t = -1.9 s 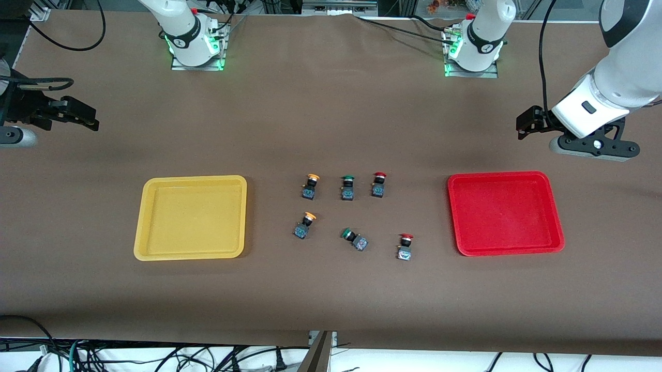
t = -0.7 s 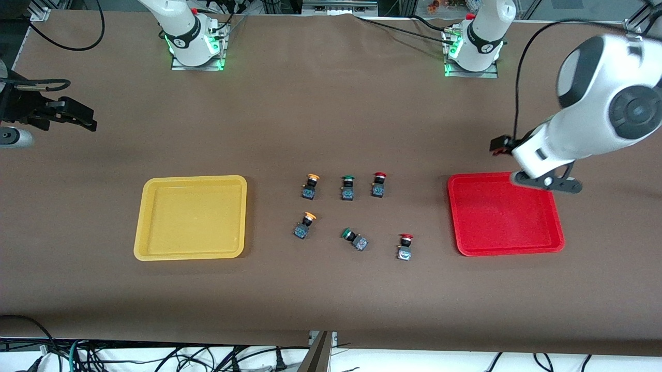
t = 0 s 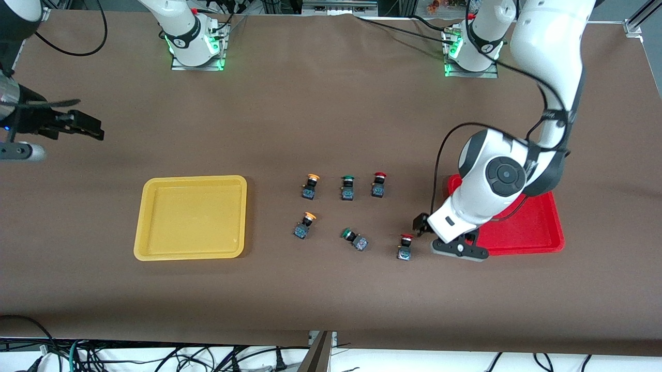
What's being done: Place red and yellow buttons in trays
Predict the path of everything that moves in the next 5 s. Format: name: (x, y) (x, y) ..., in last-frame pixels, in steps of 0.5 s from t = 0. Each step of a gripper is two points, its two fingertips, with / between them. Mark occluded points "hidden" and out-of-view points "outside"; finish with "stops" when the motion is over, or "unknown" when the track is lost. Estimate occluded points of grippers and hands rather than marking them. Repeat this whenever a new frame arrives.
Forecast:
red push button: (404, 247) (404, 247) (404, 247) hidden hidden hidden hidden hidden (486, 213) stops
yellow push button: (304, 225) (304, 225) (304, 225) (304, 225) (304, 225) (304, 225) (304, 225) hidden (207, 219) (170, 210) (170, 209)
robot's left gripper: (418, 234)/(449, 240) (395, 257)/(422, 263) (388, 247)/(412, 253) (397, 249)/(409, 252) (438, 221)/(451, 225) (491, 212)/(504, 218) (482, 212)/(494, 217) (475, 205)/(501, 217) (428, 182)/(457, 193) (375, 182)/(403, 189) (359, 183)/(385, 188)
robot's right gripper: (60, 136)/(101, 137) (90, 162)/(127, 162) (165, 195)/(198, 199) (237, 209)/(263, 222) (276, 218)/(300, 231) (287, 224)/(311, 235) (294, 233)/(305, 237) (269, 234)/(281, 238) (199, 230)/(212, 230) (162, 219)/(175, 219) (161, 215)/(174, 215)

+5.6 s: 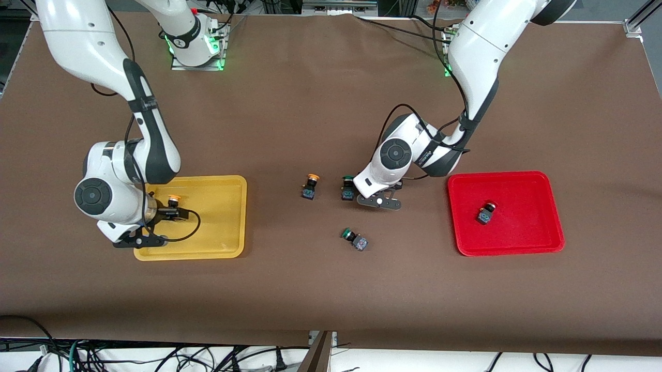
yellow push button: (309, 186) (309, 186) (309, 186) hidden hidden hidden (218, 205) (206, 206) stops
robot's left gripper: (369, 185)/(381, 187) (410, 181)/(422, 182) (469, 186)/(481, 190) (505, 200)/(518, 205) (516, 207)/(529, 214) (516, 196)/(545, 211) (546, 151)/(587, 165) (549, 148)/(591, 162) (564, 152)/(607, 159) (553, 136)/(594, 139) (552, 137)/(592, 140)
robot's right gripper: (155, 218)/(183, 217) (221, 203)/(249, 210) (289, 192)/(315, 202) (296, 191)/(321, 199) (303, 193)/(316, 197) (290, 201)/(301, 203) (212, 216)/(225, 216) (196, 214)/(208, 215) (172, 217)/(200, 219) (115, 180)/(152, 182) (57, 133)/(99, 137)

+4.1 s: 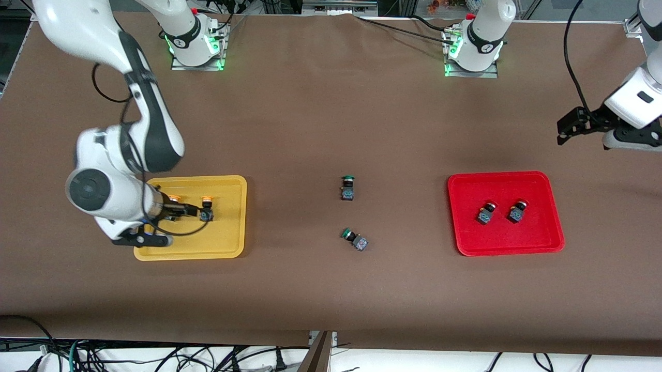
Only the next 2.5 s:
robot's left gripper: (559, 142)/(601, 146) (553, 136)/(594, 139) (552, 137)/(593, 140) (550, 137)/(591, 140) (542, 135)/(583, 139) (542, 136)/(584, 141)
robot's right gripper: (159, 212)/(190, 213) (96, 166)/(135, 168) (46, 122)/(90, 127) (41, 106)/(86, 109) stops

